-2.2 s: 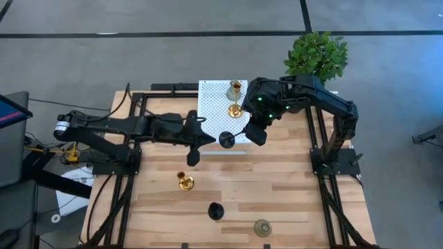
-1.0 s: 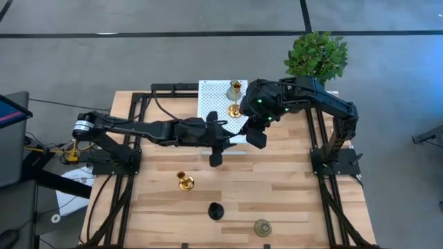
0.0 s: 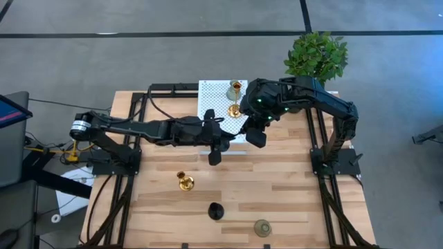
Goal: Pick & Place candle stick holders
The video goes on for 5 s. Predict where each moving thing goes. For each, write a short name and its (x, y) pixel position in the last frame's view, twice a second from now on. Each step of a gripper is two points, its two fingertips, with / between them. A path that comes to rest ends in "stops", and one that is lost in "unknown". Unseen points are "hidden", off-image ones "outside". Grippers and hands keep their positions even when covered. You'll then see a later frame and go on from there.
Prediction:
black candlestick: (230, 138) (231, 137) (233, 133) (232, 128) (230, 122) (234, 123) stops
robot's left gripper: (233, 135)/(233, 135) (233, 134)/(233, 135) (233, 134)/(233, 134) (234, 120)/(234, 121) (231, 120)/(232, 120) (238, 123)/(238, 123) (242, 122)/(242, 123) (243, 120)/(243, 121) (242, 117)/(243, 121) (239, 114)/(242, 123) (219, 124)/(220, 134)
robot's right gripper: (243, 131)/(243, 128) (248, 129)/(249, 126) (264, 120)/(264, 118) (269, 115)/(270, 115) (276, 122)/(276, 122) (278, 127)/(278, 127) (281, 126)/(281, 126) stops

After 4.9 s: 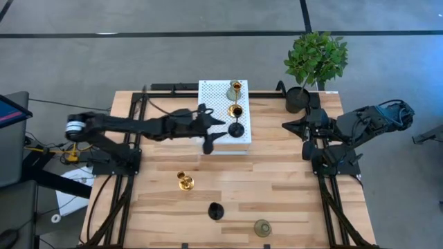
robot's left gripper: (226, 122)/(227, 132) (193, 135)/(192, 138) (178, 150)/(178, 150) (178, 157)/(178, 158) (181, 157)/(181, 157) (180, 160)/(180, 160) (184, 156)/(184, 156) (187, 159)/(187, 159) stops
robot's right gripper: (283, 125)/(283, 125) (280, 127)/(280, 127) (271, 134)/(271, 134) (270, 134)/(270, 134) (266, 151)/(266, 151) (274, 195)/(274, 195) (279, 227)/(279, 227) (268, 229)/(268, 229) (266, 223)/(269, 218) (269, 227)/(272, 222) (268, 226)/(271, 221)

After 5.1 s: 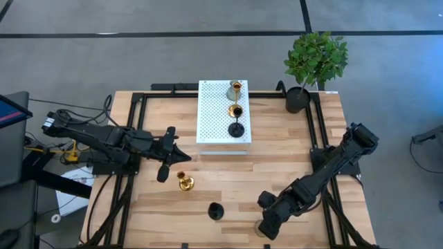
green glass candle holder: (262, 228) (263, 228) (264, 229) (265, 224) (255, 206) (242, 180) (232, 171) (225, 166) (217, 162) stops
robot's left gripper: (187, 159)/(187, 159) (187, 159)/(187, 159) (187, 159)/(187, 159) (187, 159)/(187, 160) (186, 162)/(186, 163) (188, 161)/(187, 162) (198, 155)/(198, 156) (201, 159)/(201, 160) (206, 157)/(206, 162) (212, 154)/(210, 169) (221, 156)/(219, 172)
robot's right gripper: (268, 226)/(271, 221) (267, 231)/(271, 225) (268, 230)/(271, 226) (265, 229)/(265, 228) (262, 208)/(262, 207) (250, 180)/(251, 180) (233, 164)/(234, 164) (225, 163)/(225, 162) stops

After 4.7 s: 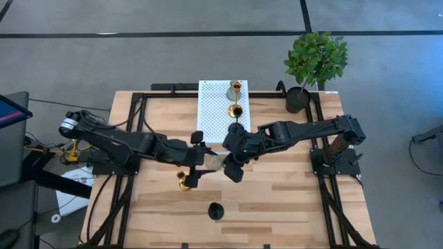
green glass candle holder: (216, 162) (216, 162) (216, 162) (216, 162) (217, 160) (217, 160) (214, 159) (207, 146) (202, 127) (203, 110) (206, 106)
robot's left gripper: (215, 156)/(213, 172) (223, 156)/(221, 171) (226, 158)/(224, 171) (226, 160)/(225, 168) (226, 160)/(225, 168) (226, 159)/(226, 167) (224, 159)/(223, 166) (219, 150)/(219, 158) (201, 115)/(202, 122) (205, 102)/(205, 107) (210, 97)/(211, 102)
robot's right gripper: (224, 163)/(225, 162) (224, 163)/(224, 162) (224, 163)/(224, 162) (224, 163)/(224, 162) (224, 163)/(225, 161) (228, 158)/(229, 156) (226, 162)/(228, 157) (240, 157)/(240, 154) (252, 158)/(252, 158) (256, 167)/(256, 167) (252, 160)/(252, 160)

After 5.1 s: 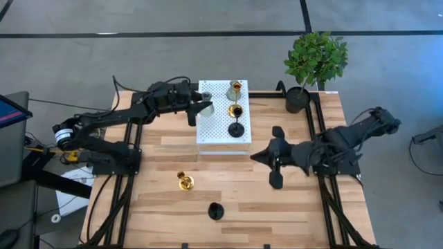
green glass candle holder: (206, 105) (214, 92) (214, 86) (213, 89) stops
robot's left gripper: (210, 96)/(210, 101) (217, 82)/(219, 86) (219, 76)/(221, 80) (219, 78)/(221, 82) (218, 78)/(222, 84) (218, 80)/(223, 87) (207, 80)/(211, 88) (185, 104)/(186, 109) (171, 140)/(171, 141) (173, 157)/(173, 157) (175, 175)/(175, 175)
robot's right gripper: (251, 157)/(251, 157) (270, 140)/(270, 140) (276, 136)/(276, 136) (276, 132)/(276, 132) (276, 132)/(276, 132) (276, 132)/(276, 132) (276, 132)/(276, 132) (275, 129)/(275, 129) (269, 132)/(269, 132) (264, 134)/(264, 134) (264, 133)/(264, 133)

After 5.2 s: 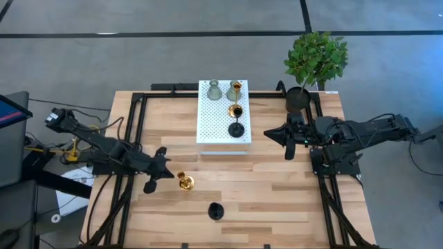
gold candlestick: (185, 181) (185, 181) (185, 181) (185, 181) (186, 180) (186, 175) (187, 168) (189, 160) (200, 135) (208, 116) (213, 102)
robot's left gripper: (175, 179)/(175, 179) (178, 181)/(178, 182) (188, 179)/(186, 186) (192, 177)/(190, 188) (191, 182)/(191, 182) (189, 179)/(189, 179) (190, 169)/(190, 170) (192, 161)/(192, 162) (201, 137)/(201, 138) (213, 105)/(213, 106) (219, 100)/(219, 100)

